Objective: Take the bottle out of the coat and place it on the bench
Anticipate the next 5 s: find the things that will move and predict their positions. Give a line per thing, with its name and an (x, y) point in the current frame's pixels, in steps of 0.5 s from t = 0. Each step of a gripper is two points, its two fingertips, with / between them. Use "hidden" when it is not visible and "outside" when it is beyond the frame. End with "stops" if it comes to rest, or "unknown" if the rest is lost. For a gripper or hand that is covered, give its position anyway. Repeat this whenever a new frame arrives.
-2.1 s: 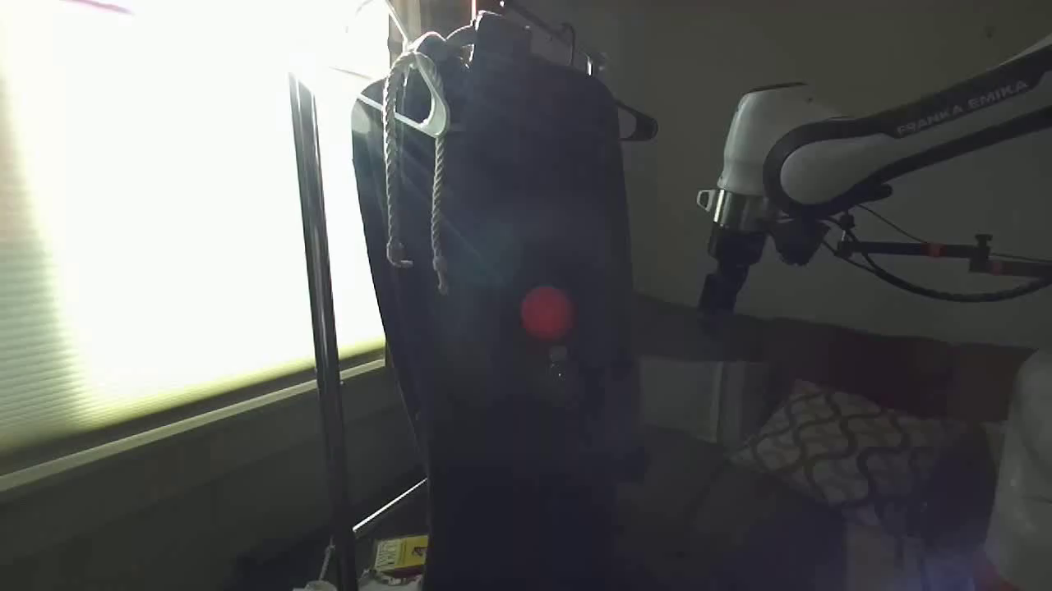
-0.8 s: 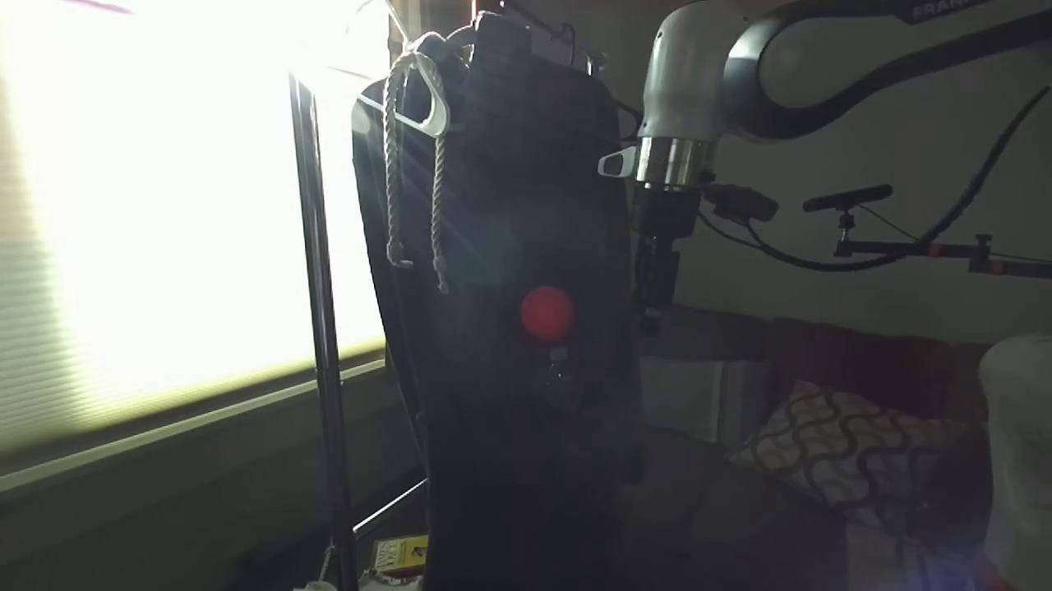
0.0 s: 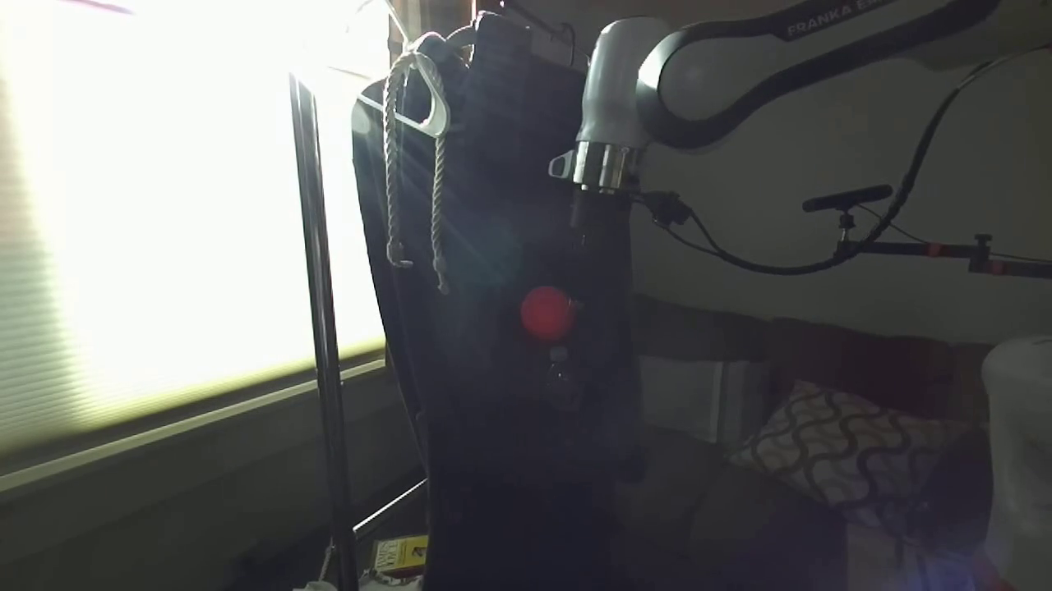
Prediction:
clear plastic bottle: (564, 410) (571, 409) (574, 404) (567, 401) (565, 399) (567, 399) (567, 399) (567, 399) (564, 397) (561, 394) (559, 387)
dark coat: (506, 299) (505, 299) (494, 299) (479, 299) (472, 299) stops
gripper: (585, 306)/(575, 325) (572, 322)/(543, 340) (576, 340)/(546, 357) (581, 322)/(545, 339) (585, 314)/(551, 329) (599, 312)/(567, 323) (594, 322)/(560, 337) (585, 326)/(556, 339) (574, 335)/(551, 345) (564, 340)/(553, 345) (560, 330)/(548, 335)

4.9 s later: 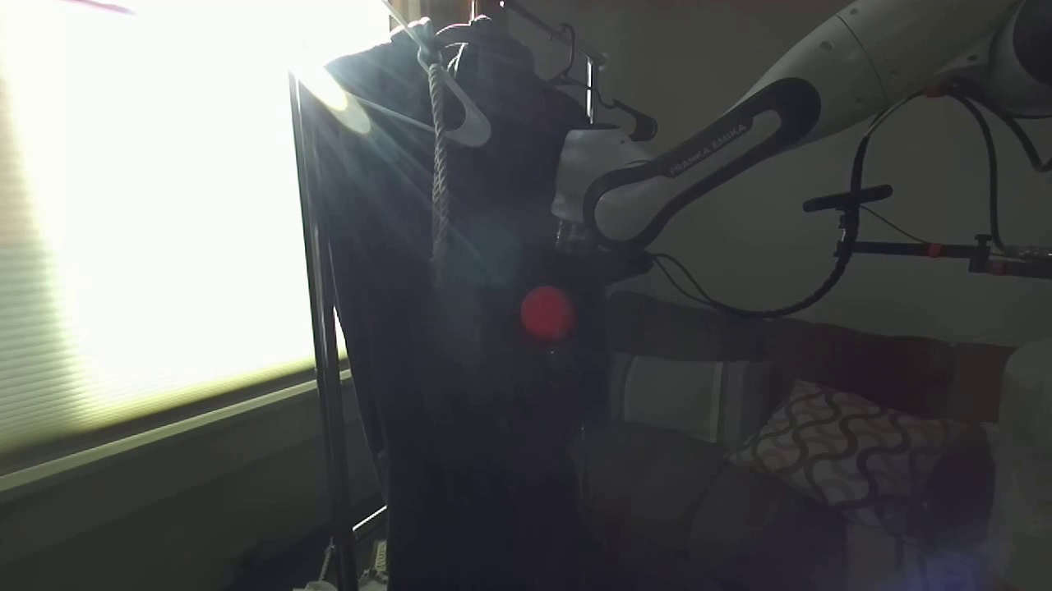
clear plastic bottle: (559, 392) (564, 350) (586, 301) (627, 344) (644, 427) (643, 457) (692, 484) (665, 488) (642, 472) (618, 468) (605, 479)
gripper: (560, 335)/(549, 339) (570, 291)/(558, 295) (600, 244)/(587, 248) (643, 283)/(630, 287) (663, 378)/(650, 379) (667, 414)/(653, 413) (701, 435)/(690, 436) (683, 445)/(672, 443) (662, 439)/(651, 438) (633, 437)/(623, 438) (619, 451)/(611, 452)

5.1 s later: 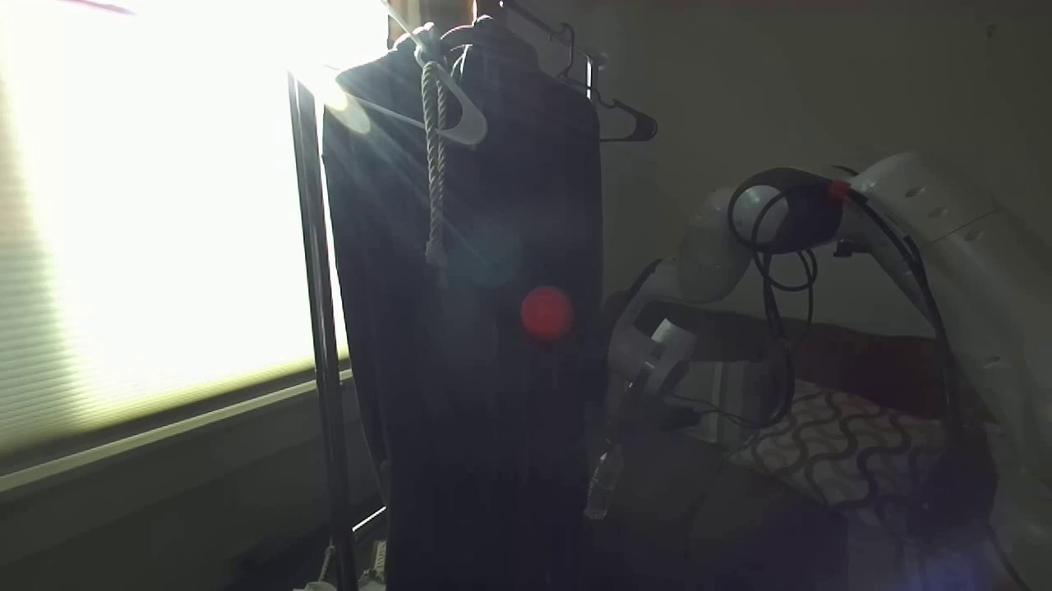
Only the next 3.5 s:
gripper: (619, 449)/(610, 451) (591, 450)/(583, 453) (575, 458)/(567, 461) (561, 467)/(554, 471) (567, 462)/(550, 473) (594, 483)/(575, 492) (637, 498)/(619, 509) (673, 492)/(649, 503)

